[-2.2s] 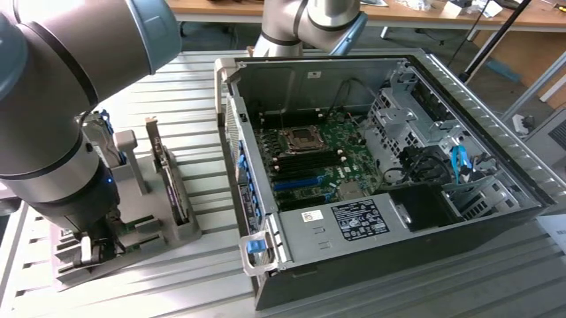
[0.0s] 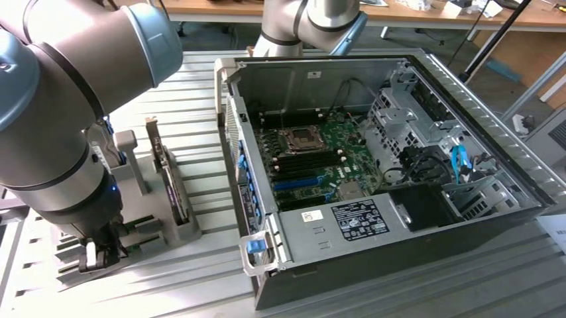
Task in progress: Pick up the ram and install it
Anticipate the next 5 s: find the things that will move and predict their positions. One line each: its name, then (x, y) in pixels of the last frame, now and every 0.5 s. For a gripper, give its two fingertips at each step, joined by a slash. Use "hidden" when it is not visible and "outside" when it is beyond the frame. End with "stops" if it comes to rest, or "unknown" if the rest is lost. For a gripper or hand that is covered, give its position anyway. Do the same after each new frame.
gripper: (122, 234)/(121, 253) (121, 234)/(121, 253) (120, 234)/(122, 252) (120, 237)/(121, 256) (120, 239)/(121, 258) (120, 239)/(121, 257) (121, 247)/(121, 250) stops

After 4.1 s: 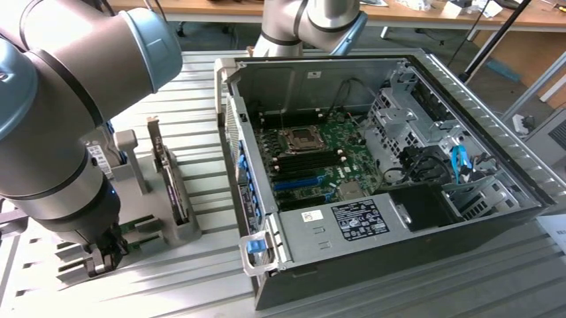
green RAM stick: (110, 254) (109, 253) (108, 251) (107, 249) (105, 247) (104, 246) (103, 244) (103, 243) (102, 242) (99, 239) (97, 237)
gripper: (121, 247)/(121, 250) (120, 247)/(121, 250) (119, 246)/(120, 249) (118, 243)/(118, 246) (116, 241)/(116, 244) (115, 240)/(116, 243) (115, 240)/(115, 243) (114, 238)/(114, 241) (113, 237)/(113, 240) (111, 234)/(111, 237) (108, 230)/(108, 233)

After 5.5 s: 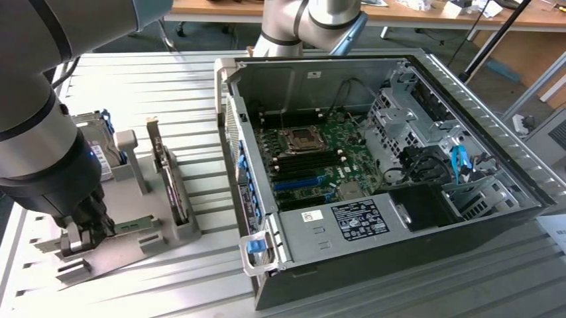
green RAM stick: (95, 234) (91, 231) (89, 229) (86, 227) (83, 223) (80, 219) (77, 216) (73, 212) (68, 208) (63, 203) (58, 197)
gripper: (106, 228)/(106, 231) (104, 225)/(104, 228) (102, 222)/(102, 225) (100, 220)/(100, 223) (97, 215)/(97, 219) (95, 212)/(95, 215) (92, 208)/(92, 212) (89, 204)/(89, 208) (85, 199)/(85, 203) (82, 194)/(82, 198) (77, 188)/(78, 192)

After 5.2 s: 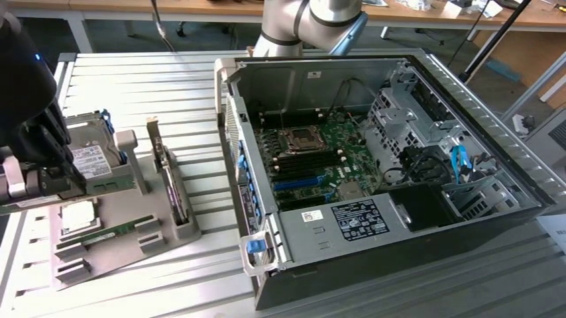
green RAM stick: (56, 195) (50, 190) (45, 184) (41, 179) (43, 176) (49, 175) (59, 174) (75, 172) (91, 170) (108, 167) (123, 166)
gripper: (76, 186)/(76, 189) (72, 181)/(72, 184) (68, 175)/(68, 179) (64, 169)/(63, 173) (62, 166)/(61, 170) (62, 166)/(62, 170) (80, 164)/(80, 168) (100, 162)/(101, 166) (112, 161)/(113, 164) (125, 160)/(125, 163) (140, 158)/(140, 161)

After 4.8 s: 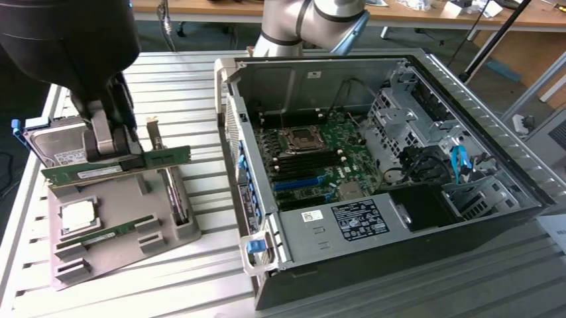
green RAM stick: (118, 166) (132, 165) (143, 163) (154, 162) (166, 161) (178, 159) (191, 158) (203, 156) (215, 155) (226, 154) (244, 152)
gripper: (134, 159)/(134, 162) (147, 157)/(148, 160) (158, 156)/(159, 159) (169, 155)/(170, 158) (180, 154)/(181, 157) (190, 152)/(191, 156) (202, 151)/(203, 154) (215, 150)/(216, 153) (226, 149)/(227, 152) (237, 147)/(238, 150) (256, 145)/(257, 148)

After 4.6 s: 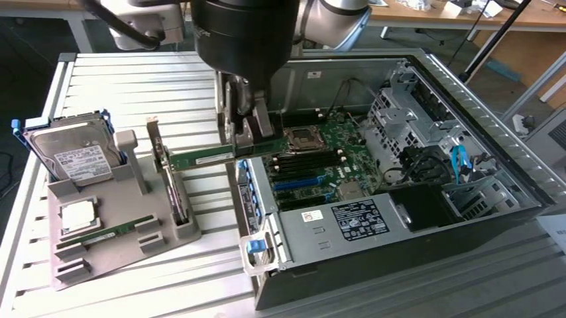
green RAM stick: (228, 154) (248, 151) (268, 149) (289, 146) (308, 144) (318, 142) (329, 141) (342, 139) (354, 138) (367, 136) (379, 134)
gripper: (240, 147)/(241, 150) (260, 145)/(261, 148) (277, 143)/(278, 146) (294, 141)/(296, 144) (312, 139)/(314, 142) (325, 138)/(327, 141) (336, 137)/(338, 139) (349, 135)/(351, 138) (361, 134)/(363, 137) (372, 133)/(374, 135) (383, 132)/(385, 134)

